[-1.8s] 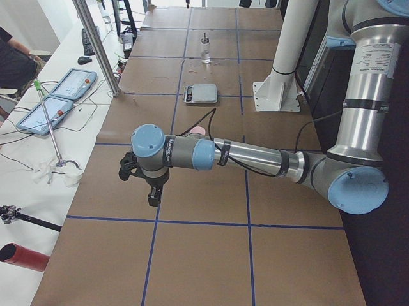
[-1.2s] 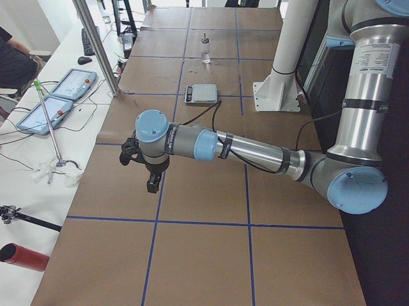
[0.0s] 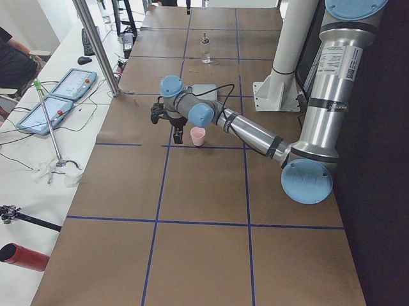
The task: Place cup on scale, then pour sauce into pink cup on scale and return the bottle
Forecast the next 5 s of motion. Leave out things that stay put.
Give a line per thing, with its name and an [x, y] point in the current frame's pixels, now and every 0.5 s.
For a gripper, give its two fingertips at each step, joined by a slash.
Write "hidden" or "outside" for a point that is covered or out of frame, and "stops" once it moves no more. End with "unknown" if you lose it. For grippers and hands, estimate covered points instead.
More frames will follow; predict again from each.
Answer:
pink cup: [198, 136] [198, 136] [198, 136] [198, 136] [198, 136] [198, 122] [197, 98] [197, 84] [200, 84] [203, 85] [203, 85]
robot's left gripper: [182, 143]/[185, 127] [188, 145]/[190, 130] [192, 144]/[194, 130] [195, 145]/[197, 132] [197, 146]/[198, 138] [197, 135]/[197, 134] [194, 101]/[194, 100] [201, 86]/[201, 85] [205, 86]/[205, 86] stops

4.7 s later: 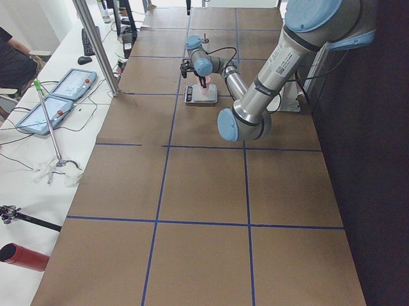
robot's left gripper: [205, 88]/[205, 87] [206, 88]/[206, 87] [203, 81]/[203, 73] [196, 75]/[196, 63] [192, 75]/[191, 63] [184, 81]/[184, 68] [178, 90]/[179, 77] stops
robot's right gripper: [190, 17]/[190, 13] [190, 17]/[190, 13] [190, 16]/[190, 13] [196, 23]/[197, 20] [210, 36]/[211, 31] [216, 40]/[217, 34] [215, 43]/[216, 37] [213, 50]/[214, 43] [213, 52]/[213, 45] stops

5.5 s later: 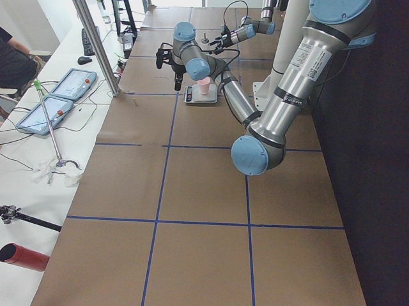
clear glass sauce bottle: [205, 50] [205, 50] [205, 50] [205, 50] [205, 50] [205, 50] [204, 47] [202, 49] [200, 51] [199, 53] [198, 55]
robot's left gripper: [178, 90]/[179, 77] [178, 90]/[179, 77] [178, 90]/[179, 77] [178, 90]/[179, 77] [178, 90]/[179, 77] [178, 90]/[179, 77] [178, 89]/[179, 76] [177, 90]/[179, 77] [176, 97]/[179, 85] [176, 102]/[179, 89] [175, 102]/[179, 90]
robot's right gripper: [209, 55]/[210, 47] [208, 57]/[208, 49] [207, 57]/[207, 49] [205, 57]/[205, 49] [205, 58]/[205, 50] [203, 57]/[203, 51] [202, 55]/[201, 49] [198, 61]/[197, 54] [194, 63]/[192, 53] stops

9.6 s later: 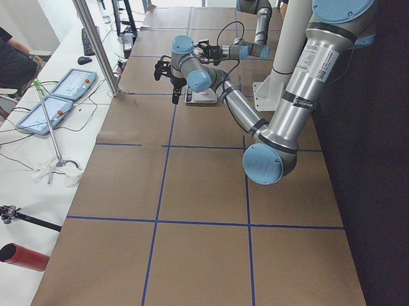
clear glass sauce bottle: [198, 54] [199, 52] [199, 50] [200, 48] [201, 46] [202, 45] [203, 45] [204, 47] [205, 49] stops
robot's right gripper: [193, 58]/[193, 48] [194, 62]/[193, 52] [196, 58]/[196, 49] [197, 57]/[198, 50] [198, 53]/[199, 48] [199, 52]/[201, 47] [200, 53]/[202, 48] [202, 55]/[203, 50] [203, 57]/[204, 52] [203, 57]/[205, 52] [207, 59]/[208, 51]

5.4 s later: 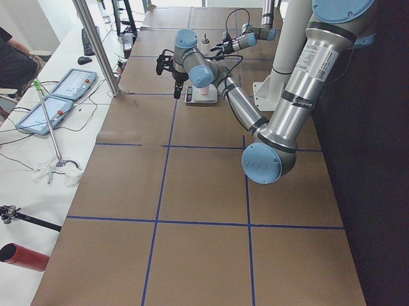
robot's left gripper: [177, 98]/[180, 85] [177, 100]/[180, 87] [176, 103]/[179, 90] [169, 112]/[174, 99] [161, 131]/[168, 119] [146, 152]/[155, 139] [134, 186]/[145, 169] [141, 215]/[150, 193] [156, 221]/[161, 197] [163, 218]/[168, 196] [163, 215]/[170, 193]
robot's right gripper: [211, 60]/[212, 52] [217, 54]/[217, 46] [220, 48]/[219, 40] [221, 46]/[219, 39] [216, 43]/[214, 35] [206, 34]/[205, 28] [194, 22]/[194, 17] [194, 12]/[194, 7] [197, 10]/[197, 6] [199, 12]/[198, 8] [201, 8]/[199, 3]

